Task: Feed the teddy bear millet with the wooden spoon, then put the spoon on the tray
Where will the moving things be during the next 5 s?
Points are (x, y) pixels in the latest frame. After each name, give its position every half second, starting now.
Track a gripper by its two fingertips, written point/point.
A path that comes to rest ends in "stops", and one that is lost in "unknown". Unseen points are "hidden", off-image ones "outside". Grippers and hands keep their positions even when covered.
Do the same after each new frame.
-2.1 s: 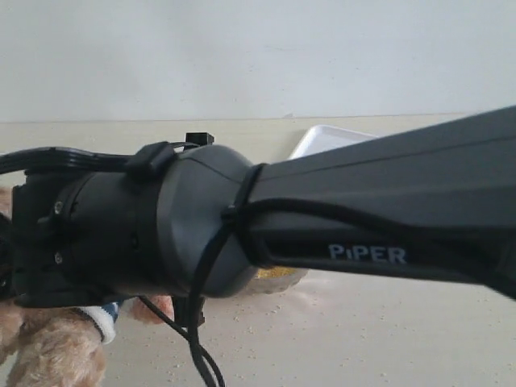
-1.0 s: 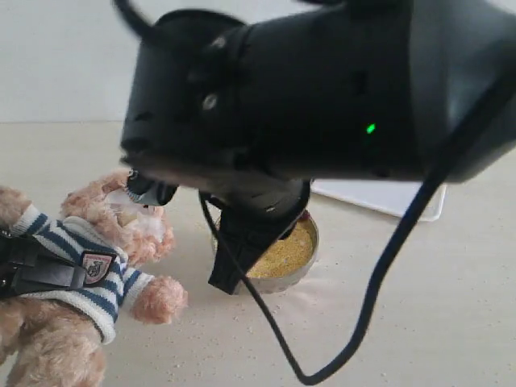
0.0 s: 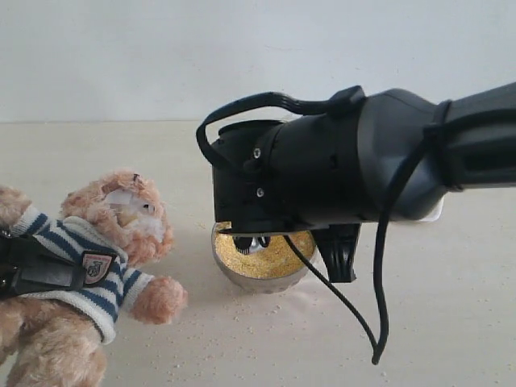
dark wooden spoon: hidden hidden hidden hidden hidden (308, 243) (308, 248) (315, 254) (303, 257) (290, 253) (277, 242)
robot's right gripper: (357, 204)/(355, 188) (355, 203)/(351, 188) (352, 214)/(348, 199) (353, 233)/(349, 218) (356, 254)/(353, 239) (354, 264)/(352, 248) (353, 274)/(352, 258) (361, 278)/(361, 262) (359, 294)/(361, 277) (326, 298)/(332, 283) (325, 289)/(335, 278)

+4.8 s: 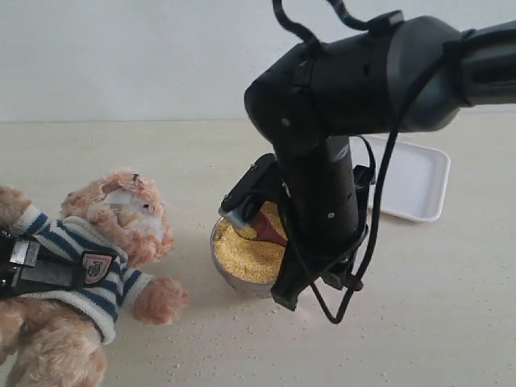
dark wooden spoon: (290, 247) (258, 234) (280, 240) (292, 244) (296, 243) (301, 244) (257, 238) (192, 223) (162, 210) (164, 206) hidden
robot's right gripper: (335, 288)/(342, 275) (286, 289)/(299, 282) (317, 314)/(329, 307) (332, 298)/(344, 290) (328, 303)/(341, 295) (343, 298)/(355, 289) (309, 315)/(321, 303) (229, 297)/(242, 282) (213, 263)/(222, 248) (215, 244)/(220, 227) (222, 235)/(225, 218)

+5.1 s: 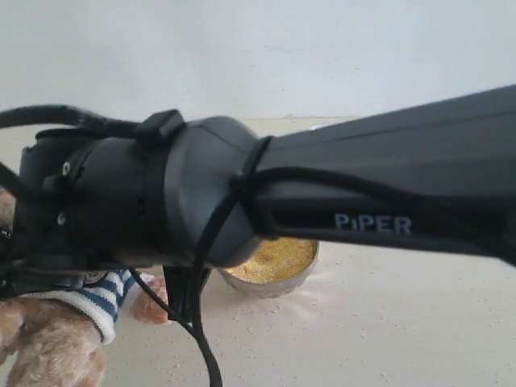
dark wooden spoon: hidden (153, 187) (173, 168) (252, 150) (331, 133) (371, 133) (374, 144) (373, 152) (375, 160) (376, 164) (376, 164)
robot's right gripper: (225, 236)/(227, 219) (222, 213)/(223, 196) (247, 195)/(249, 177) (417, 192)/(431, 184) (390, 181)/(403, 176) (374, 177)/(385, 175) (378, 190)/(389, 188) (375, 183)/(386, 181) (379, 194)/(390, 192) (370, 196)/(402, 190) (386, 155)/(399, 153)

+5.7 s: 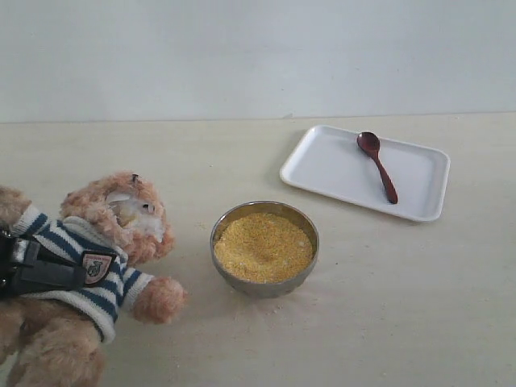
teddy bear in striped sweater: (79, 278) (79, 278) (79, 278) (79, 278) (79, 278) (79, 278) (81, 282) (86, 290) (91, 295) (87, 291) (83, 287)
robot's left gripper: (73, 281)/(93, 277) (73, 281)/(93, 277) (73, 281)/(93, 277) (73, 281)/(93, 277) (73, 281)/(93, 277) (73, 281)/(93, 277) (71, 274)/(92, 269) (93, 307)/(113, 300) (88, 308)/(122, 294) (79, 286)/(113, 275) (72, 291)/(112, 275)

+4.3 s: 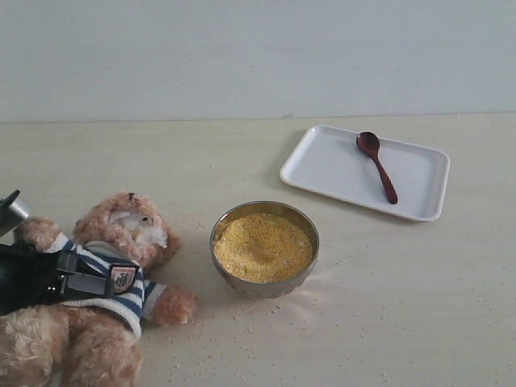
teddy bear in striped sweater: (90, 294) (83, 286) (83, 289) (83, 285) stops
robot's left gripper: (87, 303)/(121, 289) (71, 281)/(106, 269) (71, 296)/(117, 277) (64, 290)/(117, 272) (19, 263)/(77, 248) outside/(35, 178) outside/(9, 133) outside/(8, 155) outside outside outside

